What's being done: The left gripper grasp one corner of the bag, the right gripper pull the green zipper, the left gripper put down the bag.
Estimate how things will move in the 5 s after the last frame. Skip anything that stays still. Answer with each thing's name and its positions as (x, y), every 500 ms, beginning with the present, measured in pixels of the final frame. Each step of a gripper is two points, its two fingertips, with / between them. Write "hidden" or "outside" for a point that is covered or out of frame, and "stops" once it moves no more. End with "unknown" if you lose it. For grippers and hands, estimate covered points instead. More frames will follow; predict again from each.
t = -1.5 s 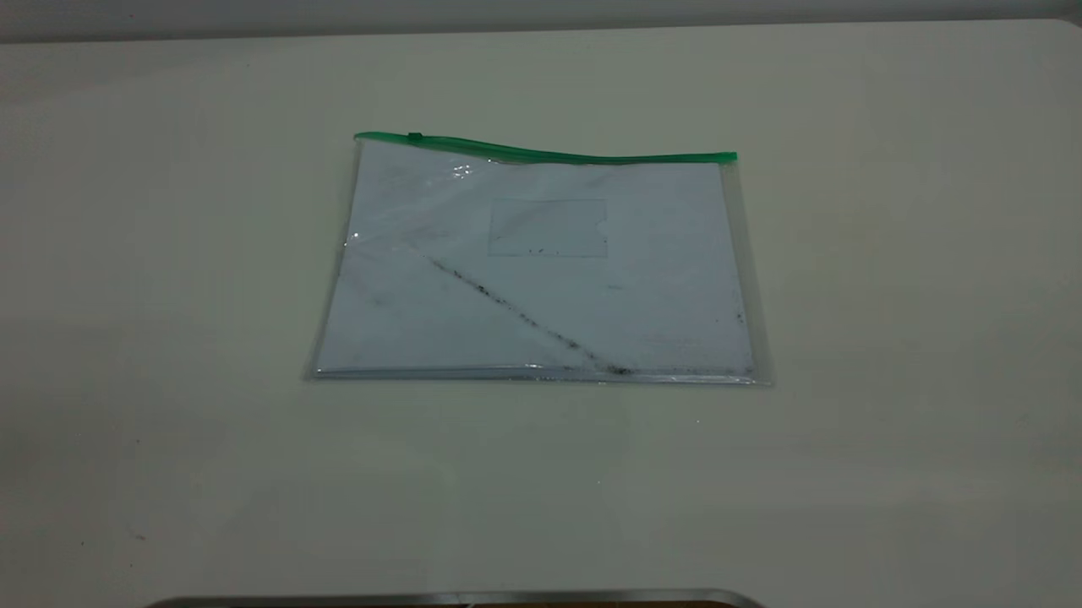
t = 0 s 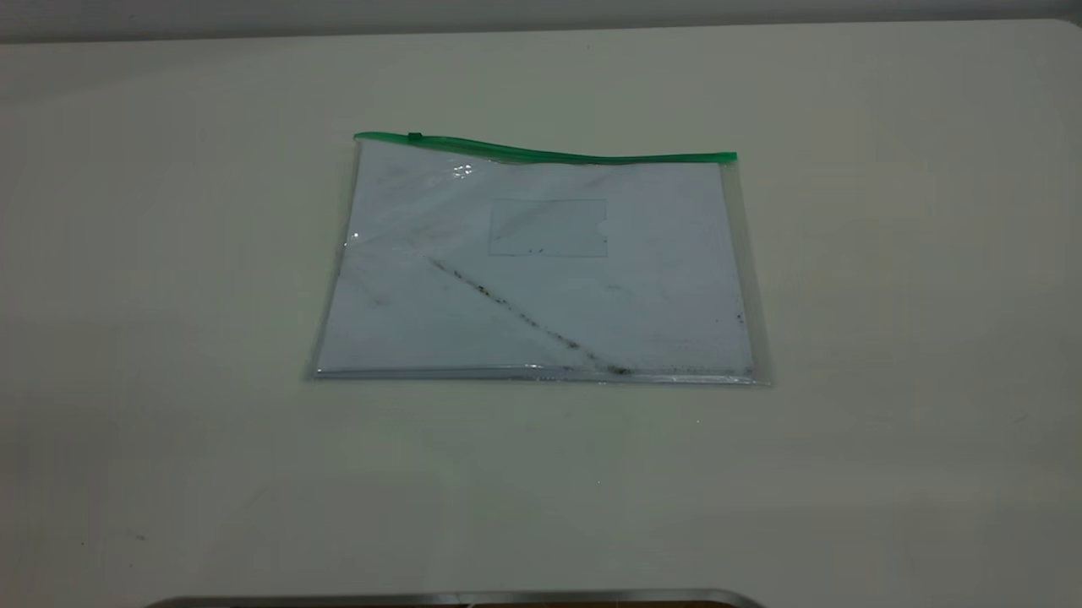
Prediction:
clear document bag with green zipper: (541, 267) (541, 267) (541, 267) (541, 267) (541, 267) (541, 267) (541, 267) (541, 267) (541, 265) (536, 235) (581, 294)
robot's left gripper: outside outside outside outside (198, 98)/(252, 92) (297, 145)/(339, 141) (343, 179)/(381, 175) (374, 189)/(406, 179) (394, 197)/(400, 197) (421, 112)/(420, 114) (505, 134)/(504, 137)
robot's right gripper: outside outside outside outside outside outside outside outside outside outside (823, 49)/(882, 27)

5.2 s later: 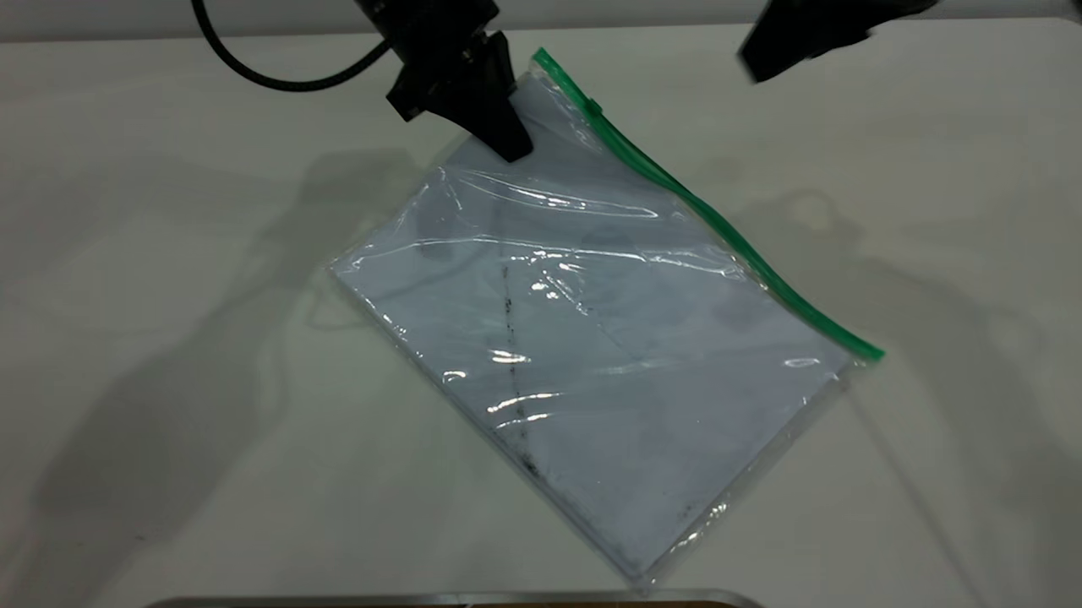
clear document bag with green zipper: (598, 317) (638, 322) (671, 327) (677, 332) (675, 336) (670, 336) (649, 322) (652, 308) (656, 294) (647, 292) (620, 275)
robot's left gripper: (532, 154)/(530, 157) (579, 141)/(576, 145) (617, 137)/(615, 141) (628, 141)/(625, 145) (631, 143)/(629, 147) (634, 137)/(632, 141) (631, 122)/(629, 125) (630, 120)/(628, 124) (638, 103)/(636, 107) (630, 101)/(629, 104) (599, 89)/(598, 93)
robot's right gripper: (752, 69)/(802, 47) (648, 94)/(683, 79) (639, 83)/(666, 72) (648, 82)/(655, 79) (660, 112)/(661, 112) (672, 125)/(672, 125) (674, 127)/(680, 126) (662, 126)/(691, 122) (674, 126)/(705, 119) (690, 132)/(697, 130) (698, 148)/(705, 146)

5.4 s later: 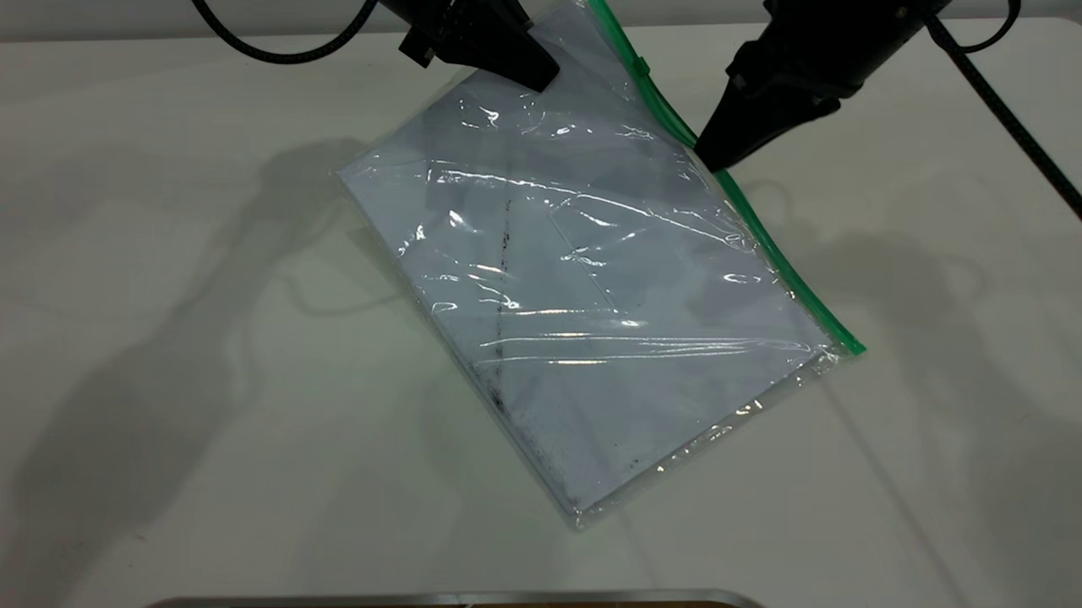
clear document bag with green zipper: (592, 255) (597, 274) (610, 292) (615, 299) (617, 299) (619, 299) (620, 299) (617, 280) (614, 269) (611, 258) (610, 250)
robot's left gripper: (561, 78)/(560, 81) (570, 101)/(568, 104) (602, 116)/(600, 120) (602, 116)/(600, 120) (604, 114)/(602, 118) (608, 110)/(606, 114) (612, 106)/(610, 110) (606, 89)/(604, 93) (589, 48)/(587, 52) (564, 38)/(563, 42) (550, 52)/(549, 56)
robot's right gripper: (706, 164)/(713, 161) (680, 101)/(713, 84) (670, 117)/(691, 105) (670, 122)/(684, 115) (670, 123)/(684, 116) (670, 123)/(682, 117) (685, 132)/(688, 130) (695, 139)/(698, 137) (713, 156)/(718, 154) (757, 205)/(761, 203) (815, 271)/(820, 269)

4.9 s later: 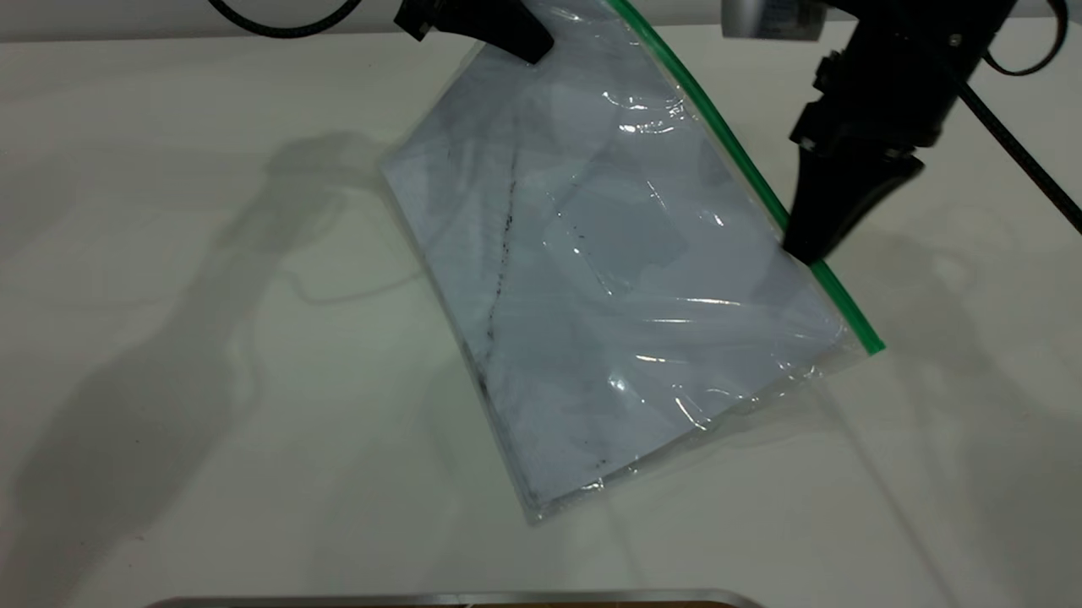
clear document bag with green zipper: (609, 250) (615, 251) (610, 244) (597, 241) (566, 267) (571, 291) stops
robot's left gripper: (554, 49)/(553, 52) (546, 56)/(545, 60) (535, 64)/(534, 67) (511, 60)/(510, 63) (521, 64)/(518, 79) (455, 4)/(469, 41) outside outside outside outside outside
robot's right gripper: (801, 255)/(805, 253) (840, 297)/(845, 296) (855, 301)/(860, 300) (848, 297)/(855, 297) (827, 281)/(867, 271) (785, 132)/(832, 109) outside outside outside outside outside

